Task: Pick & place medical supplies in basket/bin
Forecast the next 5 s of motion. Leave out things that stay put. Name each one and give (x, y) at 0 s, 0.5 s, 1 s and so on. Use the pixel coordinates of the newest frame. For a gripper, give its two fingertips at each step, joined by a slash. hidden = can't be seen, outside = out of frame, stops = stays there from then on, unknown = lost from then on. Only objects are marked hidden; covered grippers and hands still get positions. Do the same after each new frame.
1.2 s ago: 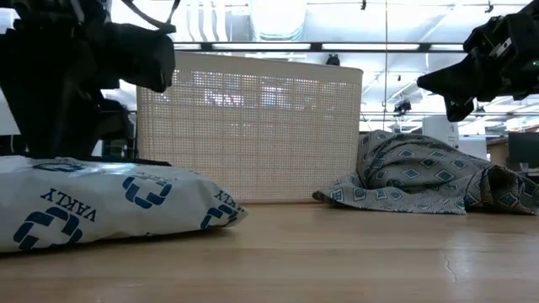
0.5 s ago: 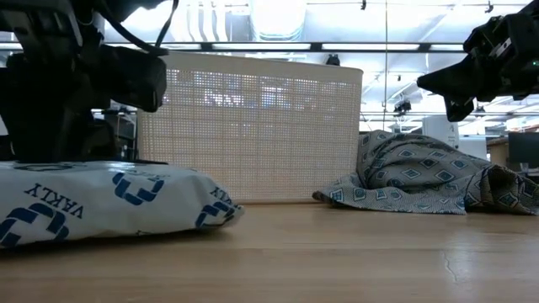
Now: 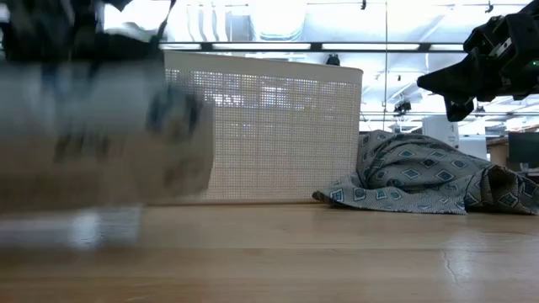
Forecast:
white Vakly packet with blue logos: (91, 135) hidden hidden (263, 20) (259, 79) (252, 141) (250, 167) hidden hidden hidden hidden
robot's left gripper: (51, 138)/(51, 138) outside outside (244, 10)/(244, 10) (241, 89)/(241, 89) (237, 127)/(237, 127) (225, 133)/(224, 131) (246, 71)/(247, 63) outside (161, 2)/outside (131, 34)/(130, 34)
robot's right gripper: (417, 83)/(417, 83) (417, 83)/(417, 83) (417, 84)/(417, 84) (417, 86)/(417, 86) (416, 90)/(416, 90) (414, 103)/(414, 104) (414, 105)/(414, 105) (414, 105)/(414, 105) (413, 100)/(413, 100) (410, 76)/(410, 76) (410, 64)/(410, 64)

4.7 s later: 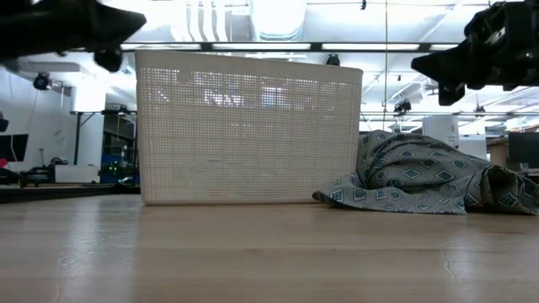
robot's left gripper: (141, 16)/(140, 15) (133, 35)/(133, 35) stops

